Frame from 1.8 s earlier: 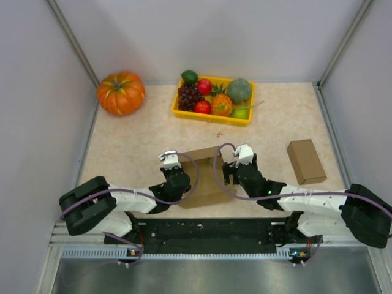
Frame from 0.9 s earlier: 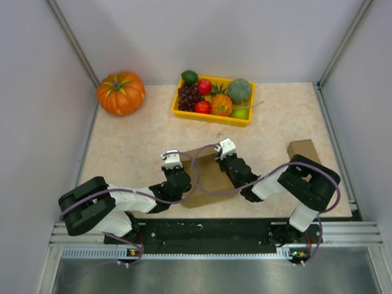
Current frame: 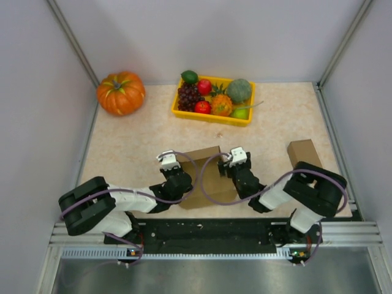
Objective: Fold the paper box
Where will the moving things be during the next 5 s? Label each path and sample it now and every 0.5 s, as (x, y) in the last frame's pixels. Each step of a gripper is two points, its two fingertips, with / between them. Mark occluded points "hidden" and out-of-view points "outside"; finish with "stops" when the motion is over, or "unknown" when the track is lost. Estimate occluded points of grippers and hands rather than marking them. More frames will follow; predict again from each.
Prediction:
brown cardboard box with lid flaps: (206, 177) (206, 178) (206, 177) (206, 175) (204, 172) (202, 169) (199, 170) (191, 155) (178, 154) (176, 154) (173, 153)
robot's left gripper: (178, 163)/(178, 163) (178, 163)/(180, 163) (178, 170)/(193, 171) (205, 181)/(213, 194) (214, 192)/(218, 211) (213, 194)/(213, 194) (216, 182)/(216, 182) (185, 142)/(185, 142) (161, 135)/(161, 135) (155, 136)/(155, 136) (150, 141)/(150, 141)
robot's right gripper: (221, 158)/(237, 152) (224, 169)/(242, 162) (230, 186)/(245, 187) (229, 199)/(229, 199) (228, 198)/(228, 198) (227, 188)/(231, 192) (245, 151)/(255, 156) (232, 141)/(246, 141) (210, 131)/(223, 130) (209, 134)/(220, 132) (218, 135)/(218, 135)

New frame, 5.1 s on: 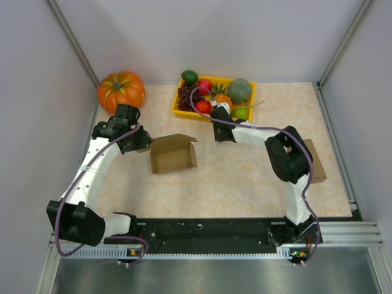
brown cardboard box with lid flaps: (172, 153) (172, 155) (173, 157) (173, 159) (173, 159) (176, 160) (189, 152) (195, 149) stops
small clear plastic packet: hidden (189, 160) (178, 164) (169, 168) (163, 170) (168, 178) (179, 170) (184, 165) (184, 164) (184, 166) (186, 167)
robot's left gripper: (150, 141)/(150, 141) (151, 142)/(151, 142) (154, 145)/(154, 145) (156, 147)/(156, 147) (156, 146)/(156, 146) (148, 155)/(157, 135) (149, 152)/(167, 152) (167, 138)/(180, 144) (165, 135)/(175, 142) (171, 135)/(173, 136) (173, 138)/(173, 138)
robot's right gripper: (220, 137)/(220, 137) (195, 150)/(195, 150) (188, 157)/(199, 147) (188, 146)/(195, 134) (189, 150)/(196, 137) (194, 139)/(194, 139) (216, 136)/(216, 136) (225, 135)/(225, 135) (223, 138)/(223, 138) (224, 136)/(224, 136) (224, 137)/(231, 132)

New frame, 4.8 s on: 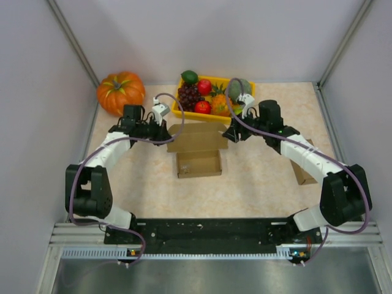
brown cardboard box with lid flaps: (198, 149) (197, 148) (198, 147) (199, 147) (199, 154) (200, 159) (199, 163) (199, 166) (200, 164) stops
small clear plastic packet: (186, 168) (186, 167) (187, 166) (191, 166) (193, 168) (194, 171) (193, 172) (192, 174) (189, 173) (189, 170) (189, 170)
robot's left gripper: (173, 139)/(173, 139) (172, 138)/(172, 138) (172, 138)/(173, 139) (177, 144)/(177, 144) (177, 148)/(177, 148) (179, 154)/(179, 154) (180, 157)/(180, 157) (177, 161)/(177, 161) (175, 162)/(175, 162) stops
robot's right gripper: (223, 134)/(230, 130) (223, 141)/(230, 137) (224, 141)/(225, 140) (222, 137)/(222, 137) (220, 148)/(221, 148) (223, 155)/(224, 155) (223, 159)/(223, 159) (221, 165)/(221, 165) (219, 178)/(238, 174) (213, 146)/(232, 142) (225, 164)/(230, 160)

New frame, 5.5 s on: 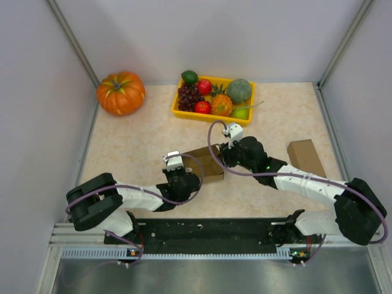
brown cardboard box with lid flaps: (203, 164) (208, 160) (212, 156) (211, 160) (209, 163) (209, 162) (209, 162) (209, 161) (209, 162) (210, 163) (212, 166)
robot's left gripper: (175, 163)/(175, 163) (175, 162)/(175, 162) (187, 151)/(187, 151) (187, 152)/(187, 152) (186, 157)/(186, 157) (187, 158)/(187, 158) (188, 158)/(188, 158) (178, 161)/(192, 162) (184, 175)/(200, 181) (189, 148)/(195, 149) (198, 171)/(200, 171)
robot's right gripper: (218, 155)/(224, 150) (217, 150)/(217, 149) (229, 143)/(229, 142) (229, 149)/(230, 149) (228, 155)/(229, 155) (230, 164)/(244, 162) (219, 140)/(237, 139) (217, 156)/(232, 153) (217, 154)/(232, 151) (216, 157)/(232, 153) (219, 164)/(233, 161)

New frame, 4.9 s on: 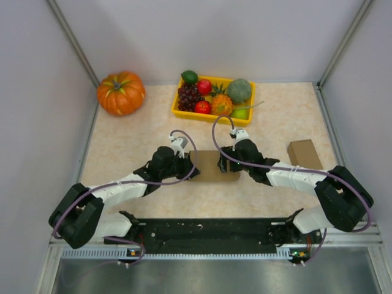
brown cardboard box with lid flaps: (212, 166) (210, 166) (209, 167) (211, 166) (214, 166) (216, 167) (213, 165) (209, 165) (207, 168) (211, 168) (220, 176)
robot's left gripper: (198, 171)/(199, 171) (193, 168)/(201, 170) (182, 162)/(196, 165) (184, 162)/(197, 162) (185, 169)/(197, 166) (195, 167)/(199, 163) (192, 163)/(195, 158) (186, 167)/(190, 161) (183, 170)/(187, 163) (166, 164)/(175, 161) (173, 153)/(182, 157)
robot's right gripper: (219, 164)/(233, 160) (222, 164)/(234, 162) (223, 171)/(238, 168) (229, 162)/(234, 162) (234, 162)/(236, 162) (234, 162)/(240, 163) (211, 178)/(225, 159) (204, 183)/(210, 161) (207, 176)/(209, 163) (213, 173)/(215, 162) (220, 185)/(224, 172)

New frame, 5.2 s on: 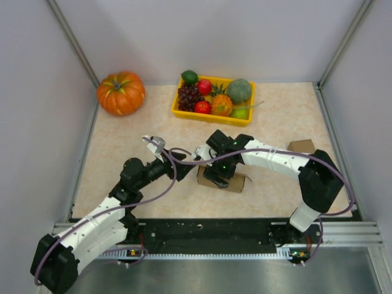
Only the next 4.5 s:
robot's left gripper: (185, 155)/(194, 162) (187, 158)/(197, 166) (194, 158)/(198, 162) (199, 160)/(199, 160) (201, 160)/(201, 160) (200, 163)/(200, 163) (199, 166)/(199, 166) (199, 169)/(199, 169) stops
robot's right gripper: (220, 187)/(225, 172) (221, 184)/(228, 170) (222, 182)/(227, 171) (222, 181)/(227, 171) (222, 181)/(227, 172) (222, 181)/(227, 172) (222, 181)/(227, 172) (223, 173)/(239, 161) (245, 181)/(256, 178) (249, 171)/(252, 170)

